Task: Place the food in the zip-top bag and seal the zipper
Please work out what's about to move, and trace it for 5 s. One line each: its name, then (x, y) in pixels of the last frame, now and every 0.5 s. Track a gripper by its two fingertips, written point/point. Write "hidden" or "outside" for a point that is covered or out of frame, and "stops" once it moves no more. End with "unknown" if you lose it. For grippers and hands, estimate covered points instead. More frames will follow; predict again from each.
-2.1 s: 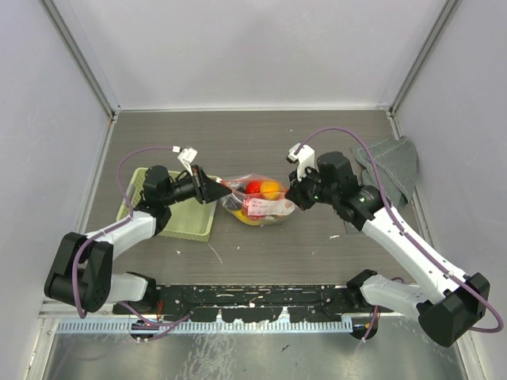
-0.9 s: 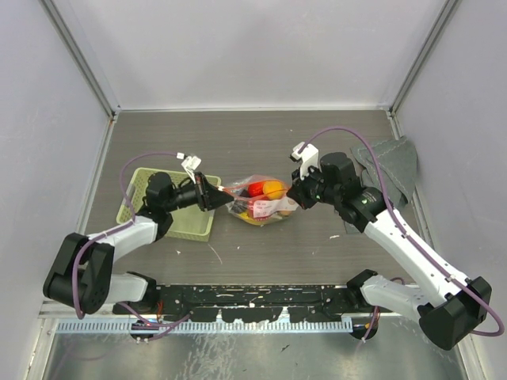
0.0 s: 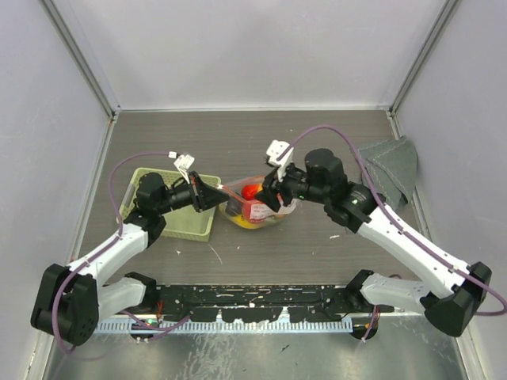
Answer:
robot's right gripper: (254, 196)/(264, 179) (227, 199)/(232, 180) (218, 195)/(220, 185) (220, 190)/(221, 186) (220, 190)/(221, 187) (222, 192)/(223, 189) (229, 187)/(230, 184) (236, 187)/(237, 184) (231, 191)/(232, 188) (231, 192)/(231, 188) (236, 187)/(236, 184)

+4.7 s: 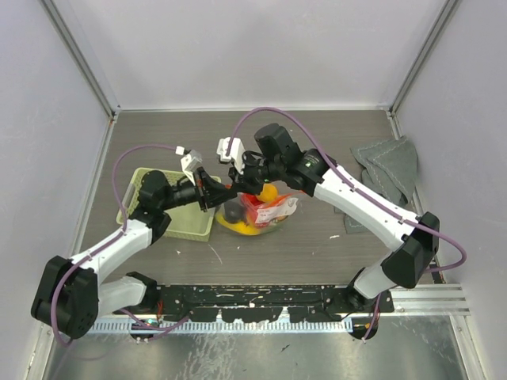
clear zip-top bag of toy food: (257, 208) (254, 209) (259, 208) (266, 207) (270, 208) (276, 209) (274, 209) (273, 211) (275, 211) stops
robot's left gripper: (236, 191)/(236, 192) (233, 190)/(233, 190) (229, 188)/(229, 188) (223, 183)/(223, 184) (229, 181)/(238, 194) (250, 187)/(253, 199) (254, 190)/(254, 190) (243, 188)/(243, 189) (238, 186)/(239, 188) (229, 175)/(239, 192) (248, 178)/(251, 203)
robot's right gripper: (232, 188)/(233, 185) (240, 188)/(240, 185) (250, 190)/(251, 187) (271, 193)/(273, 190) (270, 195)/(272, 193) (266, 194)/(267, 191) (267, 194)/(269, 192) (271, 192)/(272, 189) (281, 199)/(283, 196) (284, 198)/(286, 196) (279, 198)/(280, 195)

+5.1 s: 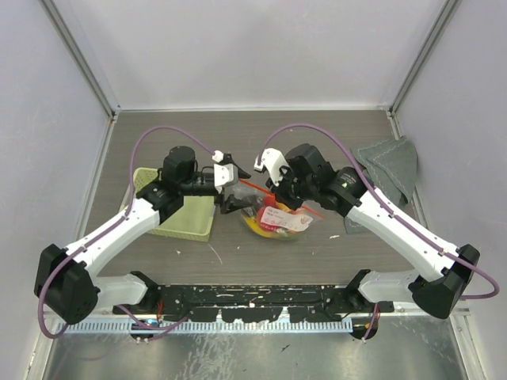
clear zip-top bag of toy food: (278, 212) (278, 213) (274, 214) (268, 212) (262, 208) (264, 196) (280, 165) (275, 190) (270, 195) (266, 197) (264, 197)
robot's left gripper: (251, 178)/(253, 204) (259, 183)/(259, 204) (257, 196)/(257, 197) (250, 195)/(250, 196) (242, 185)/(243, 186) (243, 177)/(243, 178) (257, 150)/(257, 151) (258, 189)/(259, 190) (247, 215)/(250, 220) (216, 205)/(236, 225) (149, 192)/(179, 201)
robot's right gripper: (278, 198)/(279, 196) (276, 199)/(277, 196) (275, 198)/(277, 195) (284, 199)/(286, 197) (297, 201)/(299, 198) (304, 194)/(306, 191) (316, 154)/(320, 152) (304, 196)/(307, 195) (297, 216)/(301, 215) (301, 208)/(320, 203) (344, 185)/(377, 189)

